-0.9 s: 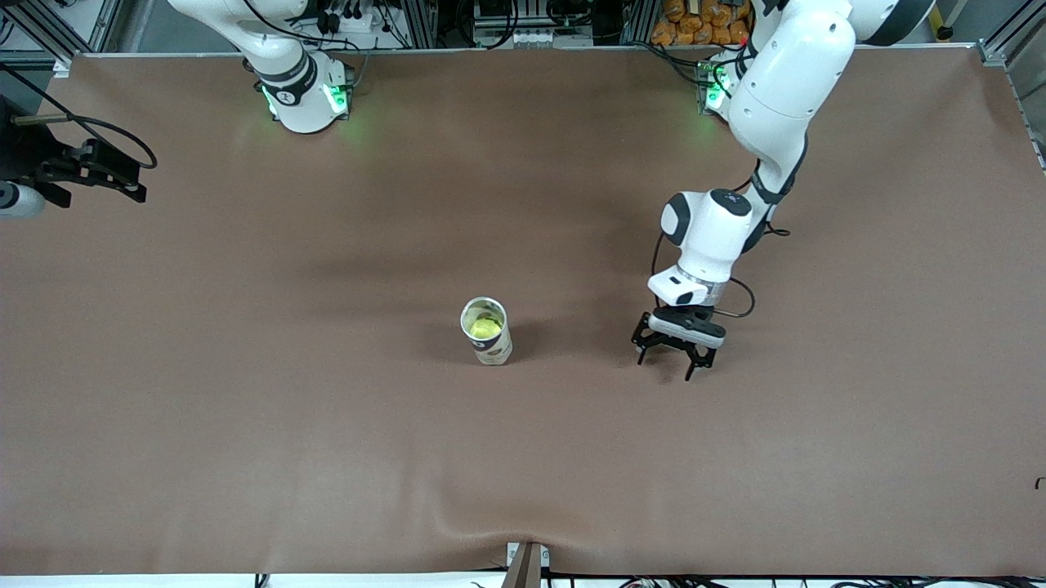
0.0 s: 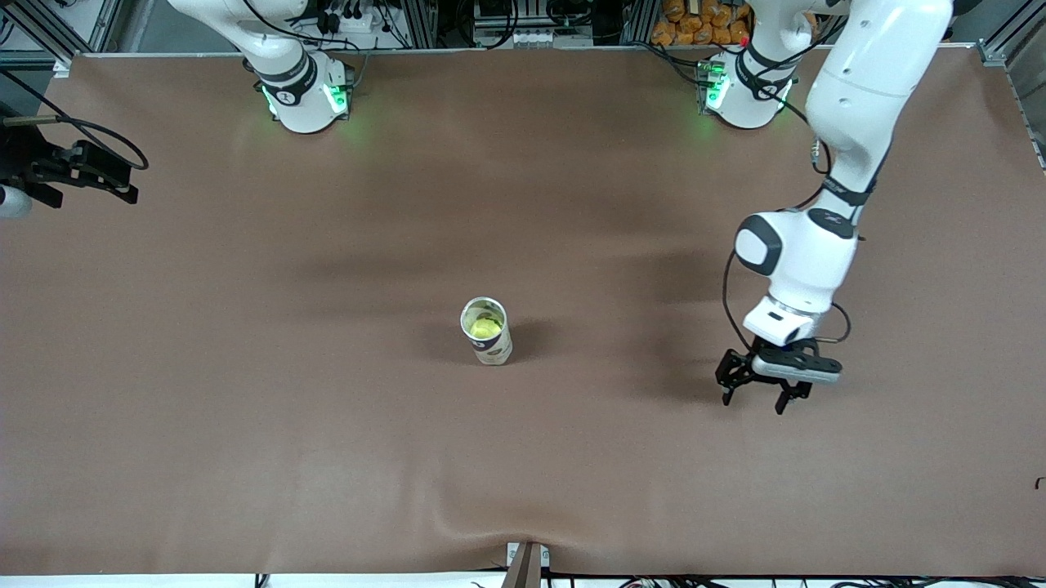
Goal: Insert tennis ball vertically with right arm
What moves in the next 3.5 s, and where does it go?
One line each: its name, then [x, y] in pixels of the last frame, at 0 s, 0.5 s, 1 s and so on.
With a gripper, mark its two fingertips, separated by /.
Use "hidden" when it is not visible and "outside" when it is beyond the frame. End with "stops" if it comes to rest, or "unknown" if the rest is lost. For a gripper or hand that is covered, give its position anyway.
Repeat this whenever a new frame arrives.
robot's left gripper: [728, 404]/[777, 412] [756, 418]/[807, 430] [820, 414]/[883, 436] [841, 356]/[908, 383] [904, 297]/[987, 321] [938, 248]/[1027, 264] [936, 222]/[1019, 233] [863, 187]/[936, 195]

